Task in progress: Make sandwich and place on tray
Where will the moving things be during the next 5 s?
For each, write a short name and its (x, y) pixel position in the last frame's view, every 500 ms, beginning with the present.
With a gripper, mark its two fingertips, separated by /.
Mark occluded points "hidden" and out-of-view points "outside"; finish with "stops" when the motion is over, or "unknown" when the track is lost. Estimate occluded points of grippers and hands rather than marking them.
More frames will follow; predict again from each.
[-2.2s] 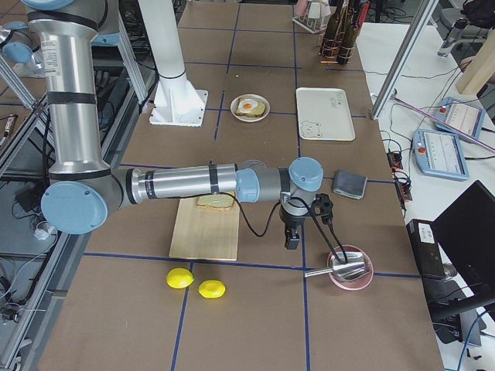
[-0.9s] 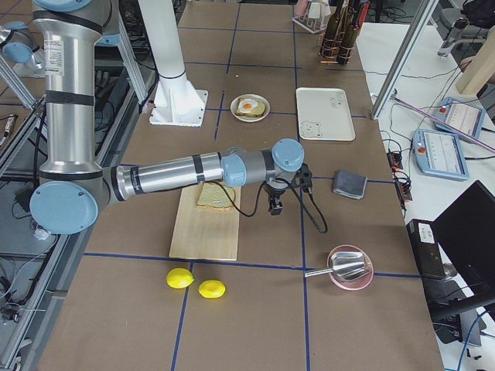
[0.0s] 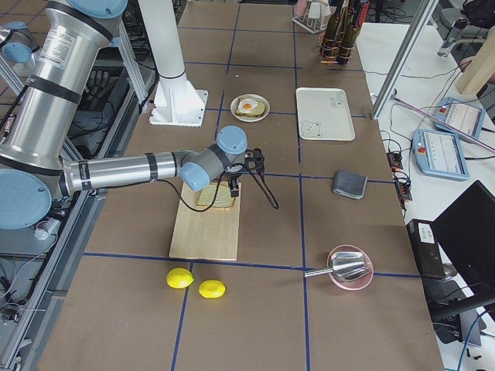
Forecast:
top bread slice: (217, 197) (217, 197) (217, 197) (217, 197) (217, 197) (217, 197) (217, 196) (222, 177) (230, 155) (246, 123) (253, 105)
robot's right gripper: (230, 171)/(233, 192) (218, 182)/(219, 203) (220, 187)/(215, 206) (219, 191)/(214, 209) (217, 196)/(212, 212) (215, 200)/(212, 210) (215, 201)/(214, 204) (218, 182)/(218, 184) (231, 148)/(231, 149) (248, 112)/(248, 113) (250, 100)/(250, 101)

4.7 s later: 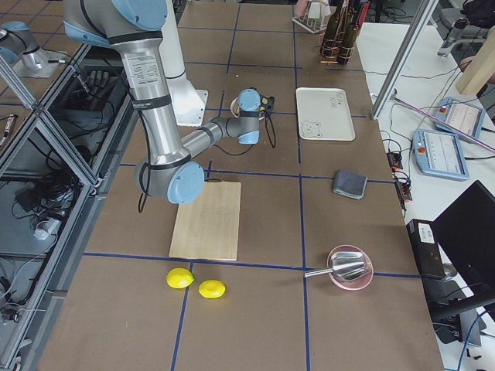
robot's left gripper: outside outside outside outside outside (289, 17)/(285, 20) (278, 44)/(277, 46) (267, 67)/(266, 71) (254, 84)/(253, 89) (250, 91)/(250, 94) (250, 94)/(249, 96)
robot's right gripper: (250, 103)/(249, 104) (250, 102)/(250, 103) (248, 104)/(248, 104) (247, 104)/(247, 105) (250, 100)/(246, 114) (274, 109)/(266, 126) (285, 122)/(279, 140) (280, 133)/(279, 151) (275, 145)/(277, 163) stops

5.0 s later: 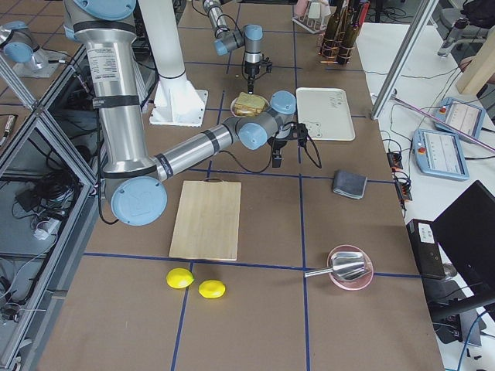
top bread slice: (250, 102) (250, 102) (253, 101) (258, 98) (285, 97) (314, 96) (325, 100) stops
round white plate: (250, 108) (250, 108) (253, 107) (258, 104) (284, 103) (312, 103) (323, 106) stops
bottom bread slice: (251, 109) (251, 109) (253, 107) (258, 105) (284, 104) (312, 103) (322, 107) stops
robot's left gripper: (250, 94)/(249, 96) (250, 95)/(249, 97) (249, 96)/(249, 97) (254, 93)/(254, 93) (268, 89)/(269, 89) (296, 93)/(297, 93) (306, 98)/(307, 98) (306, 99)/(308, 99) (301, 90)/(304, 90) (288, 65)/(289, 66) (289, 29)/(288, 31)
robot's right gripper: (273, 148)/(274, 166) (272, 148)/(274, 166) (271, 147)/(272, 165) (270, 147)/(271, 165) (270, 147)/(271, 166) (270, 147)/(271, 166) (270, 148)/(271, 166) (270, 148)/(271, 167) (270, 148)/(271, 167) (275, 155)/(276, 174) (281, 175)/(285, 196)

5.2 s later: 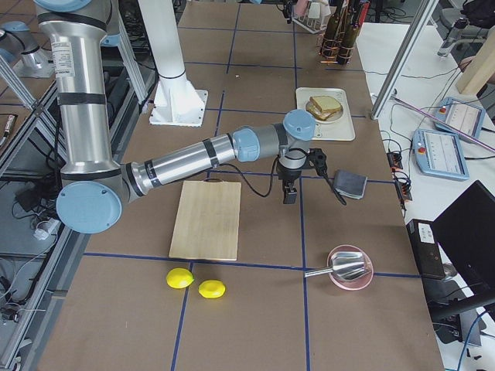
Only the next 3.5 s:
robot's left gripper: (288, 18)/(287, 20) outside outside outside outside outside stops
robot's right gripper: (281, 181)/(286, 203) (283, 194)/(287, 219) (284, 198)/(288, 223) (285, 198)/(290, 223) (284, 199)/(289, 224) (276, 211)/(280, 236) (272, 213)/(276, 238) (271, 214)/(275, 239)

